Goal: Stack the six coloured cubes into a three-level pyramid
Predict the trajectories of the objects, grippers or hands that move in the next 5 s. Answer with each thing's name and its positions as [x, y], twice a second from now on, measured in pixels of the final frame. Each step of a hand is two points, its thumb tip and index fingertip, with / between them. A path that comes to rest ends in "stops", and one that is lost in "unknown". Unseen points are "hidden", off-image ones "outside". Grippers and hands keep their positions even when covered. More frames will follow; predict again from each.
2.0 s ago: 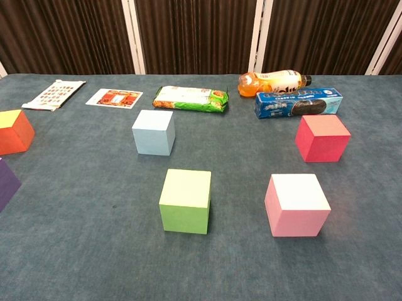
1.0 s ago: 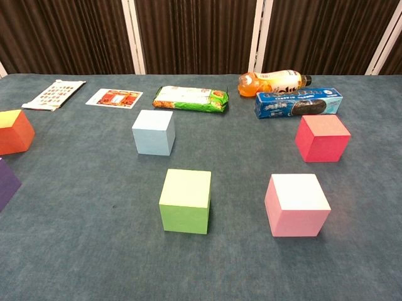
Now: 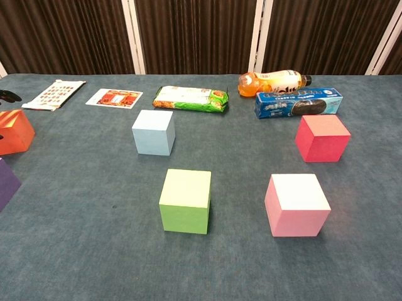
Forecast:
orange cube with yellow top: [9, 132] [9, 132] [46, 118] [105, 110] [121, 119] [124, 128] [128, 132] stops
left robot hand: [3, 137]/[21, 100] [0, 139]/[14, 104] [39, 121]/[50, 95] [99, 114]/[114, 86] [118, 123]/[133, 97] [122, 131]/[136, 106] [127, 135]/[139, 110] [128, 135]/[141, 110] [127, 135]/[145, 102] [112, 124]/[133, 86] [61, 110]/[79, 66]

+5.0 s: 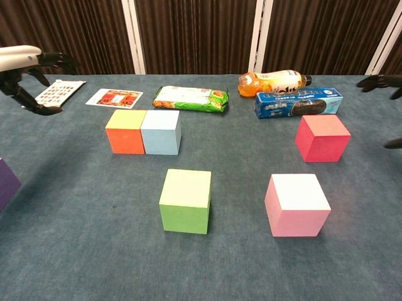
red cube: [322, 138] [322, 138] [318, 136] [264, 117] [221, 125] [205, 130] [197, 132] [193, 132] stops
left robot hand: [61, 110]/[79, 66] [45, 114]/[65, 68] [43, 110]/[63, 61] [48, 115]/[72, 65] [50, 116]/[76, 65] [51, 119]/[78, 68] [52, 121]/[77, 71] [51, 123]/[78, 73] [51, 125]/[79, 75] [53, 127]/[81, 77] [62, 130]/[90, 85]
right robot hand: [385, 145]/[357, 85] [340, 147]/[320, 107] [323, 148]/[312, 112] [269, 128]/[265, 92] [223, 136]/[221, 101] [206, 140]/[206, 107] [199, 142]/[199, 109] [195, 143]/[195, 109] [193, 143]/[194, 109] [194, 145]/[190, 105] [205, 129]/[198, 85]

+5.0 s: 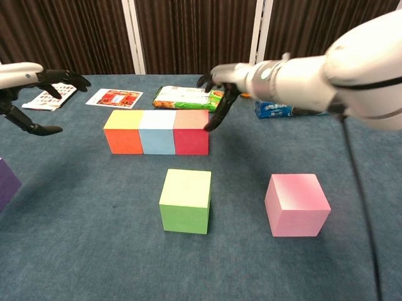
orange cube with yellow top: [126, 132] [126, 132] [129, 132] [137, 132] stops
light blue cube: [158, 132] [158, 132] [162, 132] [170, 132] stops
red cube: [192, 132] [192, 132] [195, 132] [203, 133] stops
purple cube: [0, 186] [0, 186] [0, 186] [0, 186] [0, 186] [0, 186] [0, 186] [11, 172] [64, 103] [129, 95] [151, 99]
left robot hand: [62, 130]/[90, 85] [79, 148]/[105, 112] [84, 150]/[106, 115] [77, 139]/[99, 104] outside outside outside outside [50, 109]/[70, 73] [121, 97]/[136, 67] [148, 100]/[159, 73]
right robot hand: [205, 129]/[198, 85] [303, 87]/[292, 32] [346, 86]/[334, 26] [357, 90]/[344, 29] outside outside outside outside outside outside outside

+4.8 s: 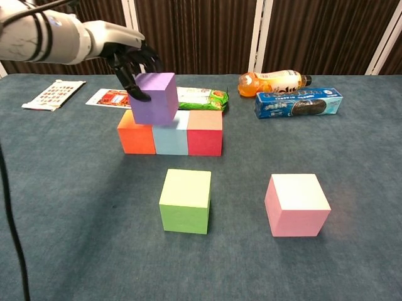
purple cube: [153, 98] [148, 100] [146, 101] [147, 101] [149, 101] [150, 103] stops
left robot hand: [150, 99]/[161, 71] [147, 101]/[156, 74] [145, 103]/[153, 76] [147, 103]/[154, 76] [149, 103]/[156, 76] [150, 106]/[157, 79] [150, 107]/[160, 78] [148, 106]/[160, 71] [148, 103]/[160, 72] [149, 105]/[160, 77] [149, 108]/[160, 74]

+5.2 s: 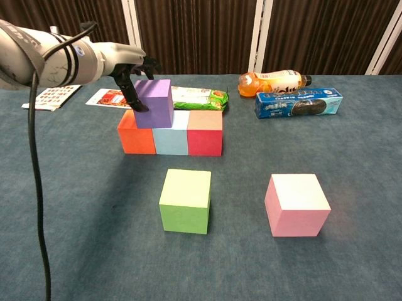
pink cube: [296, 205] [296, 205] [296, 205] [296, 205] [296, 205] [296, 205] [296, 205] [296, 205] [296, 203] [288, 175] [258, 105]
left robot hand: [148, 110]/[160, 71] [145, 108]/[158, 68] [146, 108]/[160, 74] [148, 110]/[162, 79] [148, 112]/[162, 75] [137, 105]/[151, 59] [80, 86]/[97, 35] [14, 101]/[31, 48] outside outside outside
right robot hand: outside outside outside outside outside outside outside [352, 212]/[312, 137] [312, 226]/[286, 165] [296, 193]/[288, 143] [265, 118]/[259, 73]

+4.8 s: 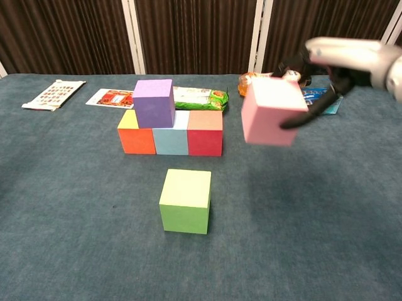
pink cube: [273, 111] [235, 97] [205, 93] [194, 101] [191, 103] stops
left robot hand: outside outside outside outside outside outside outside [6, 119]/[28, 82] [54, 71]/[75, 78] [103, 50]/[119, 83] [121, 57]/[131, 88]
right robot hand: [281, 126]/[274, 77] [240, 107]/[237, 67] [209, 101]/[209, 67] [198, 109]/[199, 76] [195, 111]/[196, 79] [193, 113]/[194, 80] [193, 114]/[191, 77] [210, 99]/[206, 56] [273, 65]/[273, 22] [325, 48]/[329, 6] [335, 54]/[338, 13]

